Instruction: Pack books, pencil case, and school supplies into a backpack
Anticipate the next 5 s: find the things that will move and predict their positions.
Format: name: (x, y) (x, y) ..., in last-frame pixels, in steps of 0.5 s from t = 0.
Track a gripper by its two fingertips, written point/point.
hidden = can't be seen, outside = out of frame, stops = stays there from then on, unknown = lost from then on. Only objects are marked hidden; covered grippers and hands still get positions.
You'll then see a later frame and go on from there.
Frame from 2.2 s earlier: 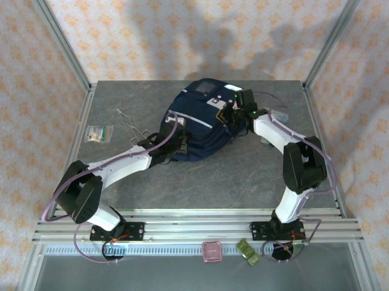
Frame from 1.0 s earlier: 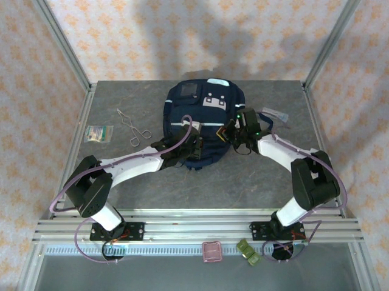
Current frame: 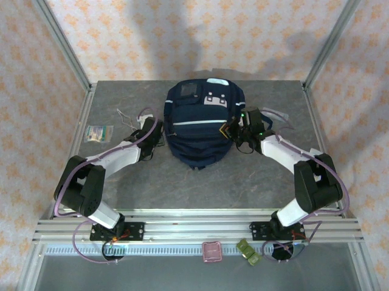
clear greenish pencil case: hidden hidden hidden (276, 142) (276, 142) (270, 145) (267, 145) (265, 143) (264, 141) (263, 138) (259, 137)
left gripper: (163, 132)/(163, 144) (175, 130)/(173, 143) (185, 135)/(184, 144) (196, 142)/(197, 146) (197, 142)/(198, 146) (199, 145)/(200, 149) (200, 141)/(200, 146) (202, 135)/(200, 142) (203, 134)/(198, 142) (201, 139)/(195, 145) (197, 135)/(194, 138)
right gripper: (220, 130)/(223, 133) (226, 117)/(226, 124) (250, 116)/(251, 124) (278, 117)/(283, 126) (276, 122)/(284, 136) (264, 136)/(274, 147) (260, 142)/(268, 150) (258, 146)/(264, 152) (256, 147)/(261, 152) (255, 145)/(260, 150) (252, 144)/(256, 149)

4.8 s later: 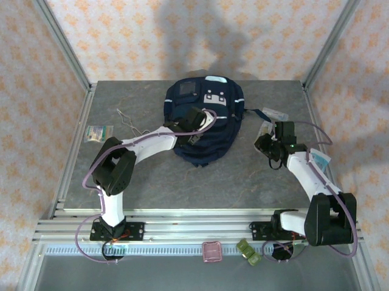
clear greenish pencil case: (263, 137) (252, 136) (224, 131) (206, 127) (204, 126) hidden (202, 125) stops
left gripper: (197, 140)/(194, 142) (197, 129)/(194, 131) (201, 125)/(198, 127) (203, 123)/(201, 126) (205, 123)/(203, 126) (205, 123)/(203, 126) (207, 127)/(204, 130) (207, 130)/(204, 133) stops
right gripper: (255, 144)/(260, 149) (247, 144)/(250, 149) (222, 140)/(224, 145) (211, 136)/(214, 141) (212, 138)/(217, 144) (205, 135)/(209, 139) (208, 131)/(210, 137) (234, 117)/(237, 124) (261, 100)/(266, 107) (273, 89)/(280, 97) (270, 101)/(280, 115)

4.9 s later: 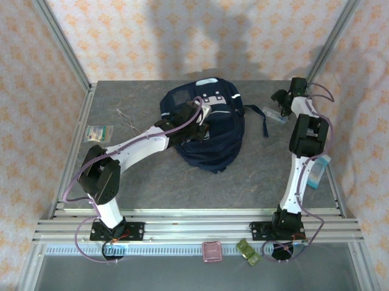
clear bluish stationery case: (275, 115) (272, 118) (272, 118) (272, 117) (274, 113) (255, 121) (232, 129) (221, 128) (219, 127) (218, 126) hidden
left gripper: (206, 132)/(204, 135) (206, 133)/(204, 135) (206, 133)/(204, 135) (207, 133)/(205, 135) (209, 130)/(206, 133) (210, 127)/(207, 129) (211, 126)/(208, 128) (211, 126)/(209, 128) (212, 127)/(210, 130) (215, 129)/(212, 132) (224, 132)/(222, 135)
right gripper: (272, 96)/(281, 110) (266, 115)/(276, 128) (266, 120)/(275, 129) (267, 119)/(275, 125) (267, 119)/(274, 125) (250, 131)/(255, 137) (229, 138)/(232, 144) (219, 136)/(223, 143) (221, 137)/(225, 144) (223, 138)/(228, 145) (226, 140)/(230, 146)

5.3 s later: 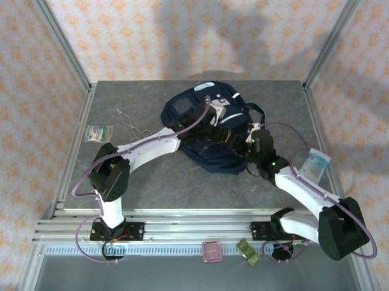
left gripper: (229, 133)/(228, 137) (196, 130)/(198, 136) (198, 129)/(200, 135) (199, 130)/(200, 133) (200, 126)/(201, 130) (201, 128)/(202, 132) (199, 129)/(200, 133) (196, 130)/(197, 134) (189, 134)/(191, 139) (186, 139)/(188, 146) (187, 141)/(189, 144)
right gripper: (227, 141)/(231, 147) (228, 147)/(226, 153) (227, 145)/(224, 152) (226, 150)/(223, 156) (211, 149)/(210, 156) (211, 151)/(210, 155) (220, 155)/(219, 159) (224, 157)/(224, 162) (208, 156)/(208, 160) (194, 155)/(195, 159) (194, 154)/(195, 158)

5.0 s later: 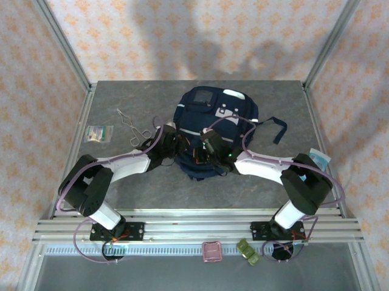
navy blue backpack: (214, 131) (211, 128) (214, 126) (216, 126) (218, 124) (218, 124) (212, 118) (208, 115) stops
left gripper: (187, 141)/(189, 144) (181, 134)/(182, 137) (185, 132)/(187, 137) (193, 135)/(195, 140) (196, 135)/(198, 139) (194, 133)/(196, 137) (189, 124)/(191, 130) (168, 103)/(170, 118) (113, 139)/(136, 133) (100, 145)/(128, 134) (101, 142)/(130, 132)
right gripper: (194, 154)/(195, 158) (217, 157)/(217, 161) (204, 155)/(204, 159) (196, 154)/(197, 158) (202, 152)/(203, 156) (212, 148)/(212, 152) (211, 132)/(211, 138) (228, 106)/(227, 118) (273, 124)/(292, 141) (278, 131)/(304, 147) (268, 133)/(296, 145)

